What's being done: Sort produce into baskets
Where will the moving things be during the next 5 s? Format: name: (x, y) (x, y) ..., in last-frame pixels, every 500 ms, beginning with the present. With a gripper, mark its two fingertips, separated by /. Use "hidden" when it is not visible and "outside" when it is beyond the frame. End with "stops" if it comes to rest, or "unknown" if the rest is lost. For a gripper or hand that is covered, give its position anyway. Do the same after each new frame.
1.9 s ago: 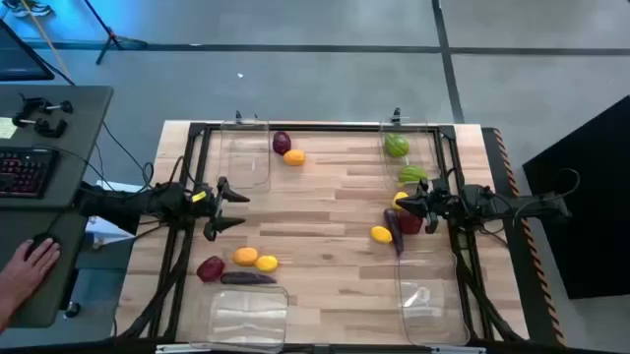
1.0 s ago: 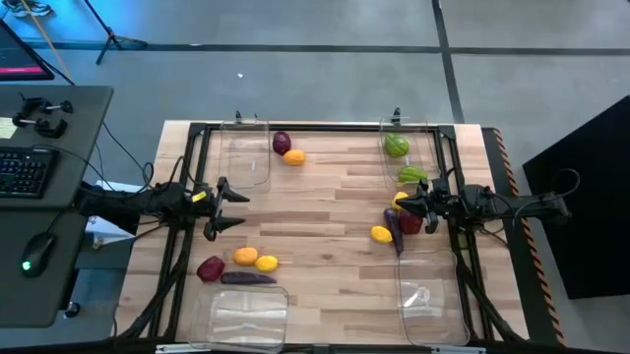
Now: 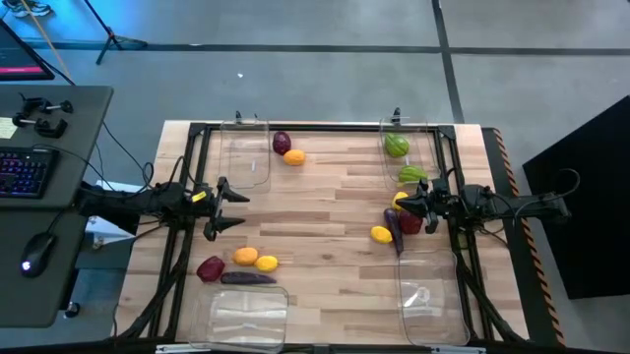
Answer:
robot's left gripper: (249, 202)/(245, 221) (249, 202)/(245, 221) (249, 202)/(245, 221) (219, 161)/(209, 173) (233, 200)/(223, 221) (226, 252)/(212, 269) (252, 277)/(238, 293) (238, 256)/(228, 277) (234, 243)/(232, 264) (245, 240)/(241, 262) (247, 244)/(243, 265)

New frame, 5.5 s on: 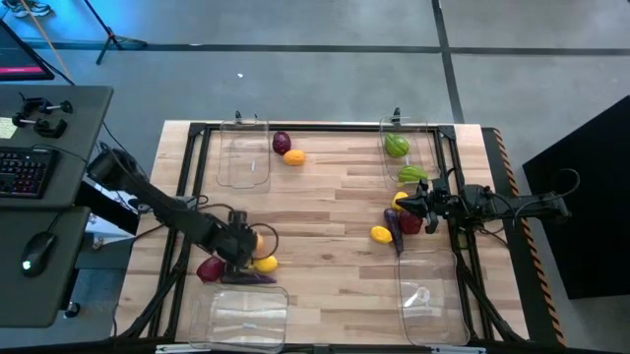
orange mango: (252, 242) (235, 172) (238, 158) (243, 164) (241, 167) stops
yellow lemon: (267, 264) (267, 264) (267, 264) (267, 264) (267, 264) (267, 264) (267, 264) (267, 264) (261, 238) (252, 195) (243, 151)
robot's left gripper: (250, 236)/(248, 249) (232, 168)/(239, 179) (228, 147)/(237, 157) (230, 146)/(244, 163) (250, 177)/(253, 196) (253, 240)/(248, 265) (271, 243)/(265, 269) (271, 246)/(267, 271) (269, 225)/(269, 234) (239, 156)/(245, 164) (235, 149)/(243, 157)

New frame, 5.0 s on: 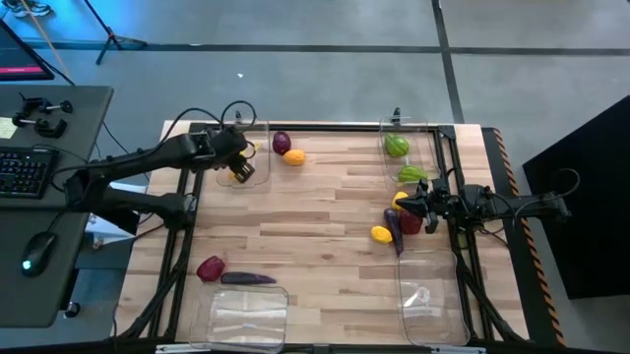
yellow lemon: (243, 151) (244, 147) (244, 152) (251, 171) (253, 179) stops
robot's left gripper: (235, 149)/(243, 157) (234, 146)/(243, 153) (234, 145)/(247, 158) (245, 155)/(256, 170) (287, 141)/(296, 157) (301, 147)/(311, 163) (297, 143)/(304, 160) (301, 154)/(309, 171) (296, 148)/(300, 167) stops

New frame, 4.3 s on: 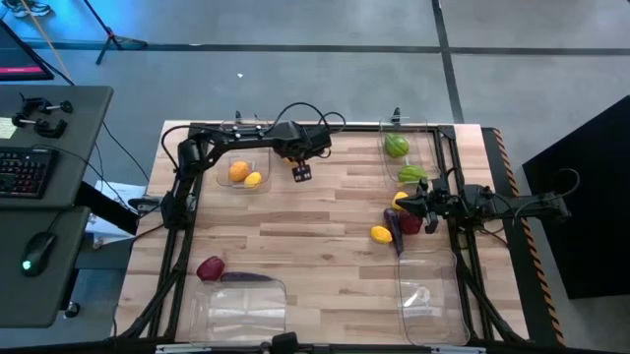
orange mango: (294, 157) (294, 158) (294, 159) (286, 157) (266, 151) (246, 146) (246, 144) (250, 144) stops
robot's left gripper: (296, 148)/(300, 166) (293, 150)/(295, 168) (293, 152)/(295, 170) (299, 150)/(301, 159) (258, 131)/(267, 139) (236, 150)/(245, 158) (232, 141)/(247, 155) (224, 170)/(237, 187) (205, 237)/(222, 253) (203, 250)/(216, 271) (199, 254)/(216, 273)

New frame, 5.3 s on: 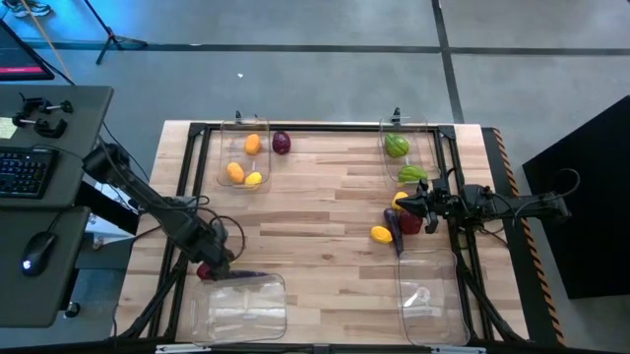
dark red apple: (211, 268) (207, 268) (204, 268) (201, 267) (215, 239) (239, 287) (253, 302) (265, 314) (270, 318) stops
robot's left gripper: (196, 254)/(214, 272) (198, 256)/(215, 274) (200, 257)/(214, 276) (201, 262)/(210, 273) (223, 218)/(232, 229) (238, 283)/(240, 299) (237, 282)/(241, 305) (261, 209)/(272, 230) (299, 158)/(301, 176) (285, 157)/(282, 173) (248, 152)/(241, 170)
robot's right gripper: (396, 202)/(396, 202) (396, 202)/(396, 202) (396, 202)/(396, 202) (396, 202)/(396, 202) (396, 202)/(396, 202) (396, 202)/(396, 202) (396, 202)/(396, 202) (396, 202)/(396, 202) (408, 173)/(408, 173) (415, 150)/(415, 150) (378, 153)/(382, 151)

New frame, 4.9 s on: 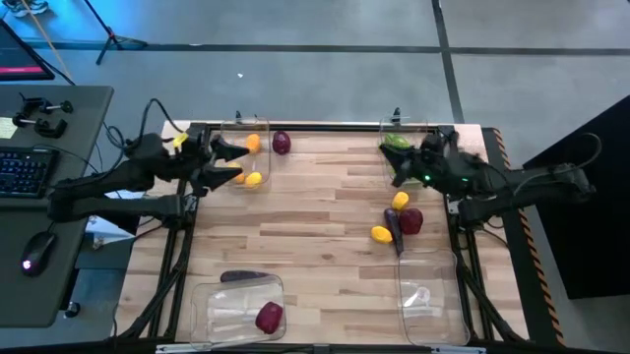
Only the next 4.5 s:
dark red apple: (411, 220) (411, 220) (411, 220) (413, 220) (409, 207) (349, 230) (285, 258) (266, 275) (246, 292) (238, 300)
robot's left gripper: (250, 152)/(244, 170) (250, 156)/(246, 174) (250, 156)/(246, 175) (250, 155)/(246, 173) (248, 146)/(248, 162) (250, 155)/(248, 165) (253, 160)/(252, 168) (254, 167)/(250, 175) (254, 166)/(250, 175) (253, 159)/(252, 167)
robot's right gripper: (381, 145)/(381, 144) (407, 206)/(429, 197) (401, 223)/(425, 218) (403, 223)/(425, 222) (408, 217)/(424, 214) (334, 213)/(341, 202) (283, 282)/(283, 267) (251, 314)/(252, 296) (247, 309)/(251, 291) (262, 302)/(260, 281)

